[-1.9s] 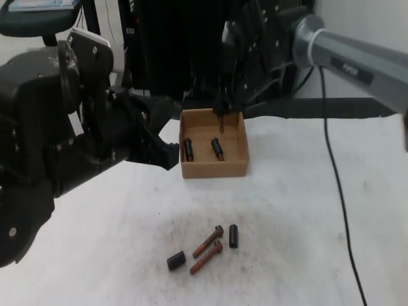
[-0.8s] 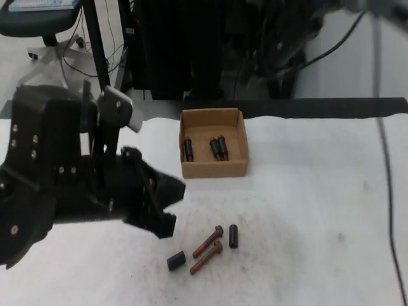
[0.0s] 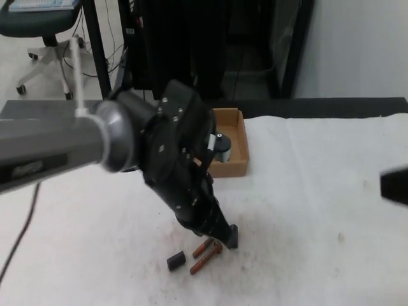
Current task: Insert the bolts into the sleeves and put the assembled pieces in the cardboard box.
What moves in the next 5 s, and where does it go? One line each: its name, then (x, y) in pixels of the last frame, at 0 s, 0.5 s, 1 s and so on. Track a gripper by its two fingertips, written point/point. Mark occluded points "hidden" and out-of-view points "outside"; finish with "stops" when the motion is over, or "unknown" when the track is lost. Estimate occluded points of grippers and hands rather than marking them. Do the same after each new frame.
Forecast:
rusty bolt: (208, 242) (208, 242) (208, 242) (208, 242) (208, 242) (208, 241) (206, 239) (206, 239) (206, 236) (182, 214) (129, 212)
left gripper: (212, 237)/(199, 233) (213, 238)/(201, 232) (215, 239)/(202, 233) (214, 242)/(203, 236) (213, 246)/(203, 239) (212, 247)/(204, 241) (212, 242)/(205, 240) (211, 242)/(205, 240) (210, 239)/(204, 236) (187, 214)/(182, 210) (136, 209)/(132, 202)
right gripper: (382, 189)/(386, 175) (392, 228)/(395, 214) (400, 259)/(402, 245) (400, 259)/(402, 245) (400, 259)/(402, 245) (400, 259)/(402, 245) (400, 259)/(402, 245) (400, 259)/(402, 245) (400, 259)/(402, 245) (374, 247)/(377, 233) (299, 230)/(302, 215)

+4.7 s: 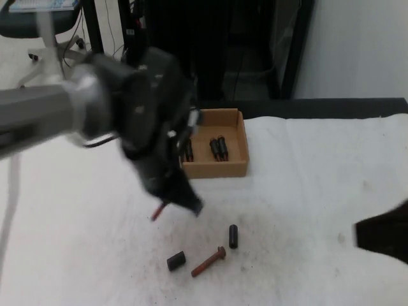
rusty bolt: (167, 201) (104, 220) (89, 217) (75, 222) (61, 226) (61, 226) (56, 224) (63, 159) (179, 35) (204, 17) (214, 25)
black sleeve: (176, 261) (176, 261) (176, 261) (176, 261) (176, 261) (176, 261) (173, 258) (168, 180) (210, 149) (235, 139) (242, 104)
left gripper: (173, 198)/(167, 194) (112, 215)/(108, 207) (98, 214)/(94, 203) (86, 217)/(81, 207) (73, 220)/(68, 210) (73, 220)/(68, 210) (69, 217)/(64, 207) (73, 144)/(68, 136) (184, 11)/(178, 4) (205, 3)/(200, 0) (215, 5)/(210, 0)
right gripper: (358, 240)/(360, 225) (260, 223)/(263, 209) (163, 233)/(161, 219) (170, 251)/(166, 236) (178, 269)/(170, 252) (179, 268)/(172, 254) (176, 265)/(170, 254) (171, 186)/(166, 177) (211, 159)/(211, 146) (234, 154)/(238, 139) (239, 121)/(244, 107)

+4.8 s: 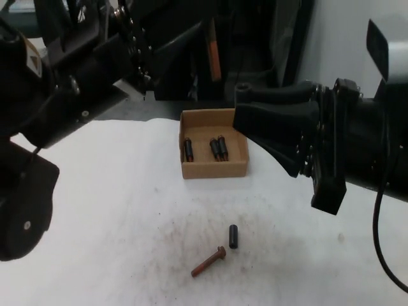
rusty bolt: (211, 30) (219, 17) (233, 12) (240, 22) (244, 38) (244, 36) (244, 37) (244, 38) (244, 42) (245, 62) (241, 56)
black sleeve: (242, 101) (240, 110) (240, 115) (241, 113) (242, 107) (242, 106) (245, 101) (245, 99) (244, 103) (242, 110) (242, 107)
left gripper: (212, 8)/(207, 0) (220, 0)/(215, 0) (234, 0)/(229, 0) (242, 7)/(239, 3) (246, 16)/(244, 6) (246, 15)/(244, 5) (246, 15)/(244, 6) (246, 17)/(244, 7) (247, 22)/(244, 11) (248, 47)/(245, 38) (248, 44)/(237, 33)
right gripper: (240, 118)/(245, 104) (238, 126)/(243, 112) (237, 130)/(242, 116) (238, 128)/(243, 114) (238, 122)/(244, 108) (239, 120)/(245, 106) (241, 115)/(247, 101) (241, 113)/(247, 100) (240, 117)/(246, 103) (238, 123)/(245, 110) (239, 119)/(245, 106)

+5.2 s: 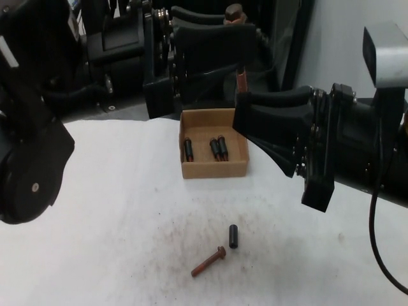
bolt with black sleeve: (223, 148) (223, 148) (223, 148) (223, 148) (223, 148) (223, 148) (223, 148) (233, 148) (234, 148) hidden hidden
bolt with black sleeve: (215, 149) (215, 149) (215, 149) (215, 149) (215, 149) (215, 149) (215, 149) (200, 149) (196, 149) hidden hidden
rusty bolt: (239, 54) (242, 65) (244, 102) (245, 119) (242, 99) (231, 82) (220, 110) (223, 143) (224, 150) hidden hidden
black sleeve: (242, 106) (242, 106) (242, 106) (244, 107) (241, 89) (231, 75) (219, 104) (223, 140) (224, 148) hidden hidden
left gripper: (249, 43)/(234, 31) (247, 54)/(242, 43) (247, 47)/(240, 34) (227, 30)/(221, 22) (179, 50)/(174, 45) (149, 126)/(146, 115) (147, 130)/(144, 119) (147, 131)/(144, 120) (169, 198)/(160, 190) (197, 236)/(185, 229) (225, 263)/(211, 256)
right gripper: (239, 118)/(245, 105) (239, 118)/(245, 105) (239, 118)/(245, 105) (240, 118)/(246, 105) (238, 97)/(244, 86) (227, 78)/(234, 71) (215, 104)/(223, 101) (220, 105)/(232, 103) (256, 102)/(264, 95) (305, 151)/(309, 141) (356, 213)/(356, 200)

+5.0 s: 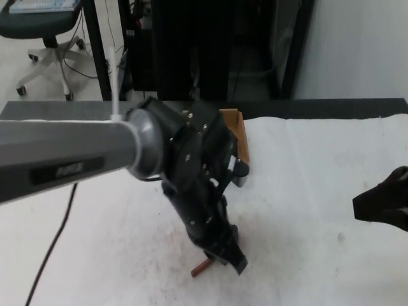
rusty bolt: (209, 262) (209, 262) (209, 262) (203, 254) (164, 227) (89, 189) (81, 204) (84, 210) stops
left gripper: (225, 263)/(211, 256) (217, 268)/(206, 259) (217, 269)/(206, 259) (208, 258)/(202, 252) (169, 227)/(164, 221) (95, 183)/(91, 174) (86, 194)/(82, 184) (89, 199)/(85, 190) stops
right gripper: (356, 213)/(356, 200) (352, 215)/(352, 201) (350, 215)/(350, 201) (350, 210)/(350, 197) (328, 218)/(332, 206) (269, 243)/(283, 236) (229, 211)/(246, 211) (225, 209)/(241, 210) (228, 219)/(244, 219) (226, 237)/(242, 236) (226, 245)/(240, 243)

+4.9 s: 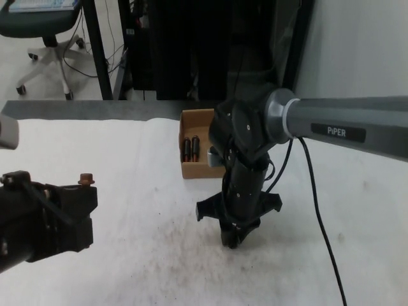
rusty bolt: (87, 211) (85, 210) (84, 196) (94, 111) (116, 55) (150, 47) (165, 52) (179, 61) (185, 73) (189, 89) (194, 88)
black sleeve: (233, 237) (235, 238) (226, 225) (221, 197) (216, 170) (211, 148) (201, 137) (194, 131) stops
left gripper: (91, 200)/(87, 191) (89, 199)/(85, 189) (90, 185)/(86, 176) (97, 100)/(92, 91) (118, 43)/(111, 34) (152, 34)/(145, 25) (168, 45)/(161, 34) (182, 56)/(175, 44) (187, 67)/(181, 55) (192, 83)/(187, 70) (198, 81)/(194, 68)
right gripper: (224, 244)/(240, 242) (230, 247)/(241, 245) (221, 234)/(231, 231) (216, 207)/(226, 198) (211, 181)/(221, 168) (204, 158)/(217, 145) (194, 149)/(206, 134) (187, 145)/(198, 129) (185, 148)/(196, 131) (186, 149)/(197, 132) (188, 147)/(199, 130)

